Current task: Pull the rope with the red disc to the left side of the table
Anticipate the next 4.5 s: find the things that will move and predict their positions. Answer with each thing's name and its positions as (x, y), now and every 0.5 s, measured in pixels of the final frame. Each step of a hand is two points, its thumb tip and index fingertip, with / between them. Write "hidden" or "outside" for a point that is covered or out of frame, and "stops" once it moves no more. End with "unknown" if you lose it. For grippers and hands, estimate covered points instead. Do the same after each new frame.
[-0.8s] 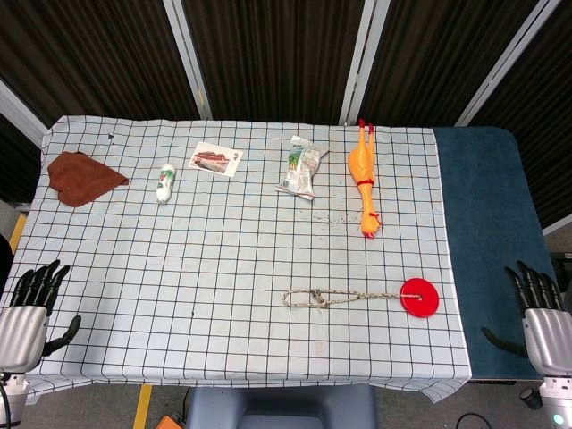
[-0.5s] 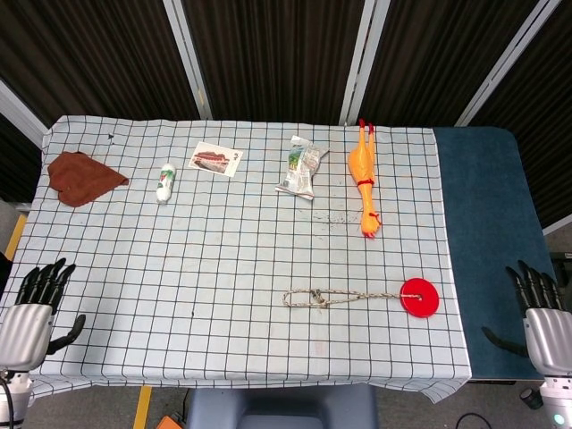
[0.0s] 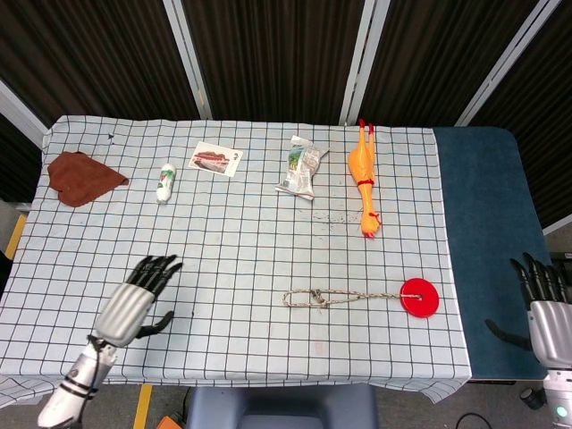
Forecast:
red disc: (419, 298) (419, 298) (419, 298) (419, 298) (419, 298) (419, 298) (303, 288) (185, 279) (133, 278) (133, 278)
knotted beige rope: (338, 298) (338, 298) (338, 298) (338, 298) (338, 298) (338, 298) (219, 280) (96, 265) (62, 262) (105, 279)
left robot hand: (173, 312)/(182, 264) (241, 318)/(262, 278) (285, 321)/(311, 286) (289, 317)/(310, 289) (290, 309)/(299, 298) (290, 304)/(293, 297) (163, 278)/(166, 269) (31, 256)/(30, 247) (21, 248)/(18, 240) (111, 280)/(113, 230)
right robot hand: (486, 320)/(510, 259) (501, 322)/(529, 261) (511, 324)/(543, 264) (513, 325)/(545, 266) (511, 325)/(543, 266) (508, 324)/(538, 265) (499, 324)/(527, 265) (492, 325)/(518, 266) stops

